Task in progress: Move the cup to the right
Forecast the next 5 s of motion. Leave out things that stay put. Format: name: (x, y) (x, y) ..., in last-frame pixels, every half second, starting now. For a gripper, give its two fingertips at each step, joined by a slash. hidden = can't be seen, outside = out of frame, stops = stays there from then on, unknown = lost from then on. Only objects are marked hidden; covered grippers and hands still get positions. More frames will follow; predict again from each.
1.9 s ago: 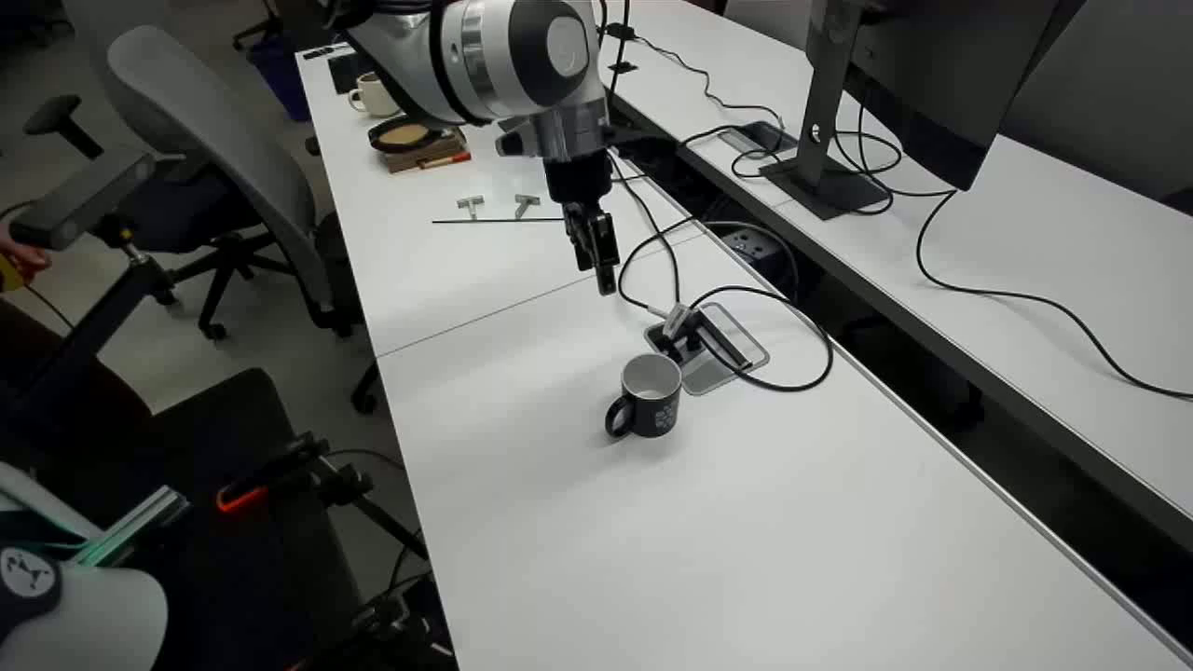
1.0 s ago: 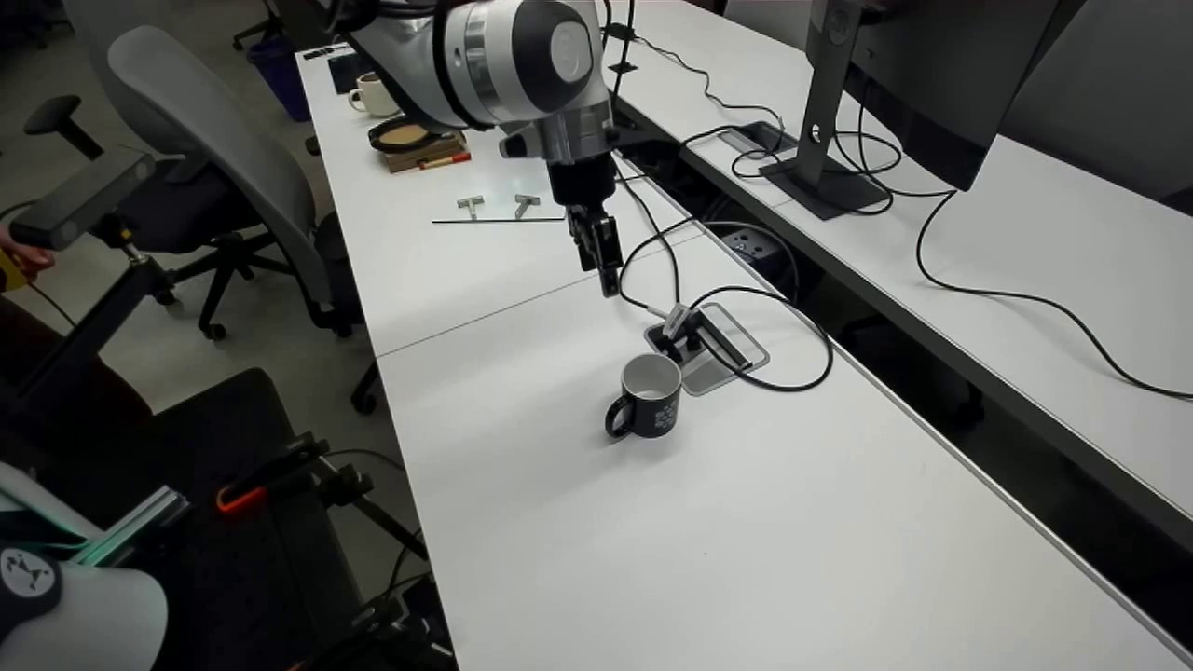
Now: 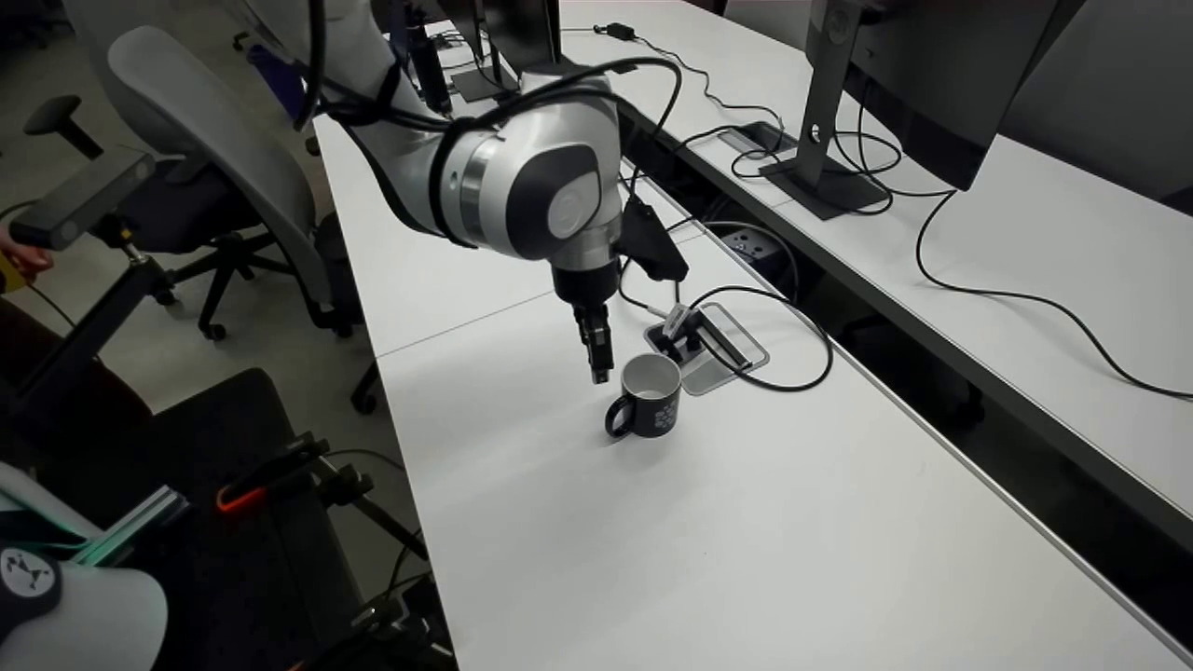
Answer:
gripper: (590, 337)/(603, 381) (590, 345)/(612, 390) (580, 376)/(612, 420) (580, 382)/(615, 425) (585, 375)/(619, 418) (586, 376)/(619, 418) (595, 384)/(626, 424) (597, 378)/(635, 419) (599, 383)/(629, 414) (602, 383)/(631, 413) (609, 397)/(626, 416)

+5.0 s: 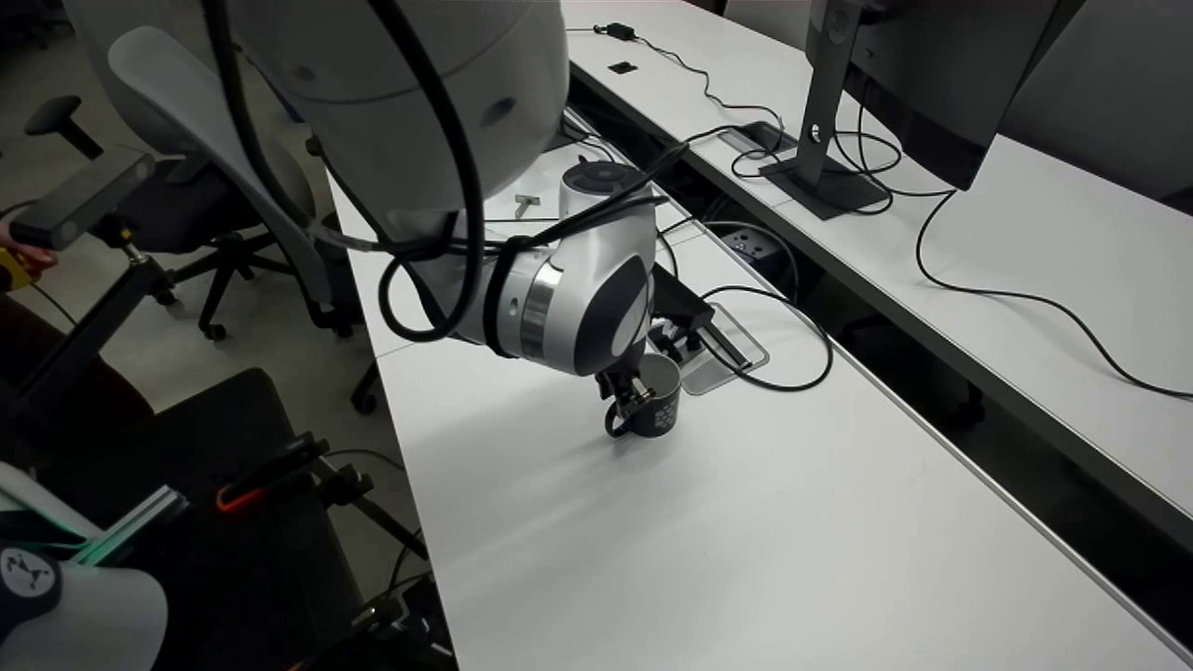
dark patterned mug: (647, 397) (645, 395) (651, 397) (648, 404) (645, 410) (639, 431) (650, 467) (666, 510) (680, 554) (710, 539) (710, 509)
gripper: (609, 397)/(626, 416) (616, 404)/(623, 412) (620, 405)/(627, 413) (637, 405)/(644, 413) (611, 414)/(616, 423) (600, 427)/(602, 438) (612, 448)/(612, 460) (625, 498)/(622, 510) (642, 525)/(638, 538) (674, 504)/(669, 518) (677, 483)/(672, 495)

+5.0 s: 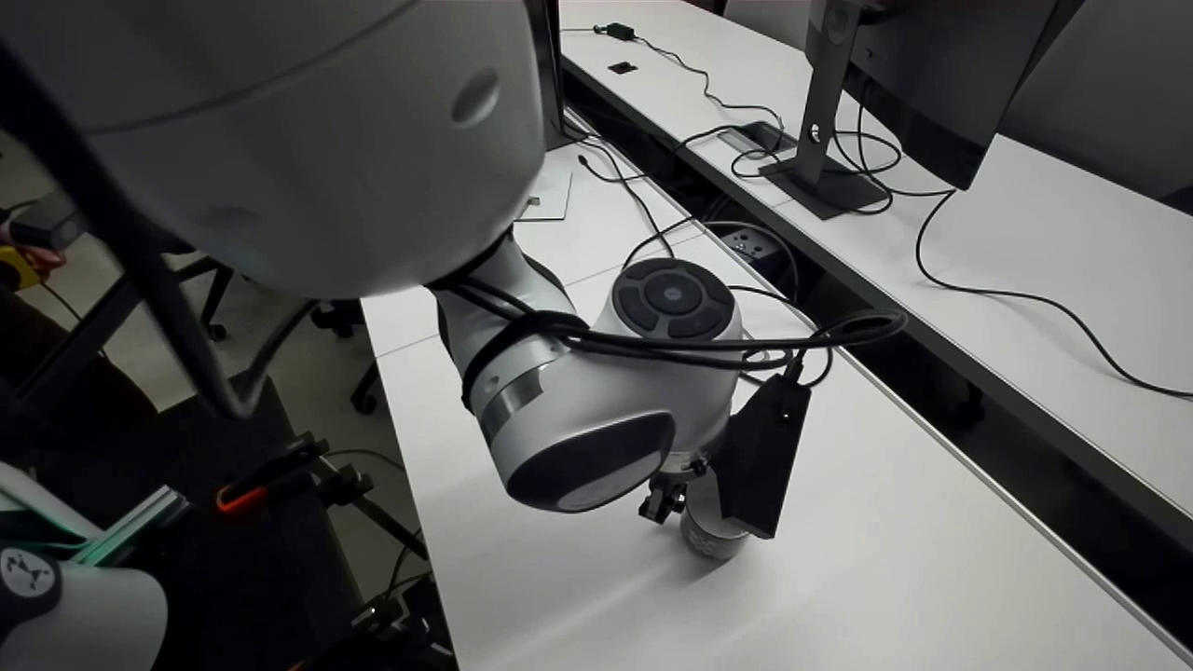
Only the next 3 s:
gripper: (677, 483)/(672, 495) (683, 486)/(679, 498) (684, 486)/(680, 498) (687, 477)/(681, 497) (695, 458)/(679, 509) (696, 443)/(678, 508) (690, 436)/(678, 503)

